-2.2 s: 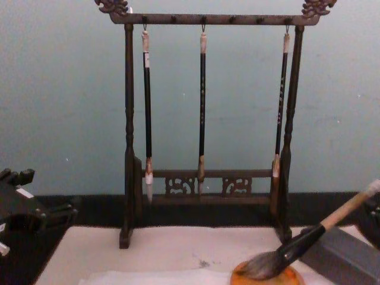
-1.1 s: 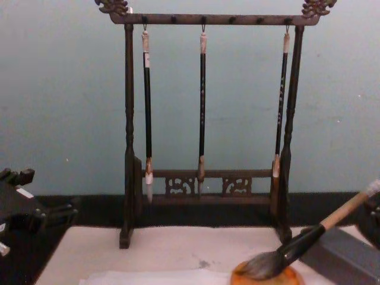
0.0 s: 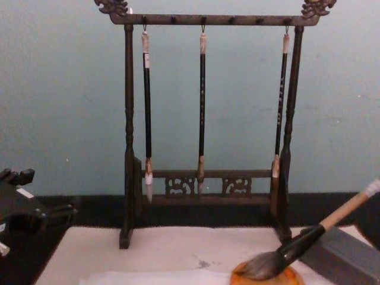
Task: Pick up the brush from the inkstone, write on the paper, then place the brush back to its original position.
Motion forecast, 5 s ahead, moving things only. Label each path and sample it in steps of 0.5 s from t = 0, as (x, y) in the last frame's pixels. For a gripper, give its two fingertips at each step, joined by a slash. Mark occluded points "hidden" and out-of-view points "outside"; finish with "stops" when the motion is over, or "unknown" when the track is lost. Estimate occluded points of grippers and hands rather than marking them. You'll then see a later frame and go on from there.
large calligraphy brush with wooden handle: (305, 238) (305, 238) (305, 238) (305, 238) (304, 237) (304, 237) (304, 237) (304, 237) (305, 237) (305, 221) (302, 185)
right gripper: outside outside (345, 177)/(374, 219) (336, 174)/(366, 216) (331, 172)/(360, 213) (333, 172)/(360, 213) (335, 176)/(358, 208) (339, 184)/(352, 196) (341, 183)/(349, 191) (341, 162)/(347, 170) (322, 111)/(326, 118)

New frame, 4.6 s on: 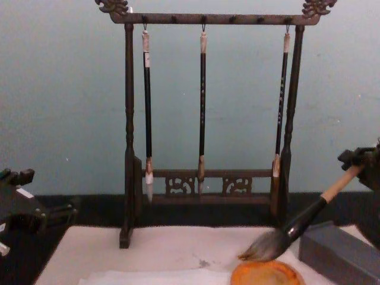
large calligraphy brush with wooden handle: (305, 217) (301, 177) (291, 151) (257, 183) (228, 221) (216, 240) (225, 236) (234, 232) (223, 238) (213, 244) (228, 234)
right gripper: (341, 157)/(346, 165) (318, 99)/(321, 106) (288, 58)/(290, 63) (241, 89)/(240, 94) (205, 126)/(203, 131) (192, 146)/(188, 151) (203, 145)/(199, 150) (214, 143)/(211, 148) (200, 148)/(197, 153) (186, 154)/(182, 159) (205, 145)/(201, 150)

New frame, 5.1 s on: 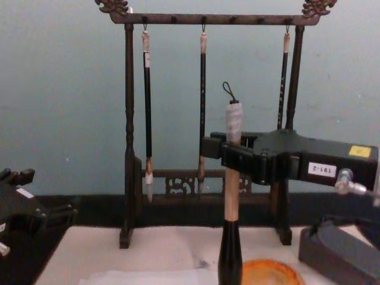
large calligraphy brush with wooden handle: (230, 233) (237, 214) (267, 205) (298, 197) (322, 194) (321, 214) (315, 227) (310, 234) (310, 237) (311, 239) (312, 241)
right gripper: (208, 143)/(204, 148) (215, 125)/(212, 130) (263, 121)/(263, 127) (311, 117)/(314, 125) (350, 120)/(355, 129) (353, 151)/(358, 160) (349, 170)/(355, 179) (344, 177)/(350, 187) (343, 178)/(352, 191) (342, 179)/(354, 195) (340, 174)/(360, 202)

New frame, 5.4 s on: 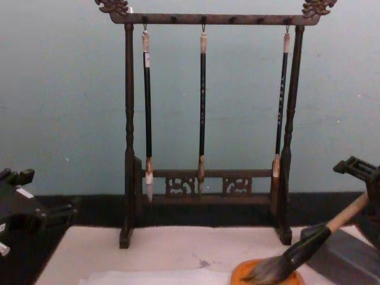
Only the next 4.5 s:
right gripper: (337, 167)/(366, 209) (354, 172)/(379, 213) (378, 126)/(379, 165) (379, 154)/(365, 185) (379, 170)/(356, 196) stops

